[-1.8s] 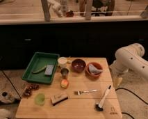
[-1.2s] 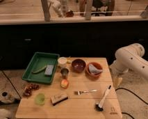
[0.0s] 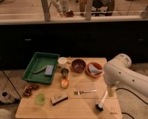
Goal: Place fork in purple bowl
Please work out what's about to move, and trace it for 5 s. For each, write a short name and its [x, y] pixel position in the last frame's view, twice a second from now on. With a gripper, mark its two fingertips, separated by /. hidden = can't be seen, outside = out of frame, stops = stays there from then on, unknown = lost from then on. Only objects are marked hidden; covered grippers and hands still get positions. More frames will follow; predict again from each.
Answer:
robot's right gripper: [110, 96]/[104, 78] [106, 100]/[99, 81] [101, 100]/[94, 82] [96, 100]/[88, 82] [92, 100]/[85, 82] [88, 100]/[81, 82] [86, 98]/[80, 81] [86, 98]/[82, 81] [87, 99]/[83, 82] [86, 99]/[84, 82] [86, 100]/[84, 83]

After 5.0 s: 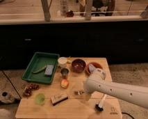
silver metal fork: [85, 92] [85, 92] [85, 92] [85, 92] [85, 92] [85, 92] [85, 92] [85, 92] [85, 93] [85, 90] [86, 87]
robot's right gripper: [86, 100]/[84, 83] [86, 100]/[84, 84] [85, 97]/[84, 89] [86, 92]/[86, 91] [86, 93]/[85, 85] [85, 100]/[83, 84] [85, 100]/[82, 84] [85, 98]/[83, 87] [85, 93]/[84, 91] stops

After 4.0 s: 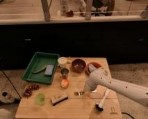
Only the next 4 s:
silver metal fork: [85, 93] [85, 90] [86, 87] [86, 84] [86, 81] [86, 79] [86, 76] [86, 73] [86, 70]
robot's right gripper: [85, 93]/[84, 91] [84, 92]/[84, 91] [85, 93]/[84, 92] [85, 90]/[85, 89] [87, 85]/[86, 84] [87, 80]/[87, 79] [87, 76]/[87, 75] [87, 73]/[87, 72] [88, 70]/[88, 70]

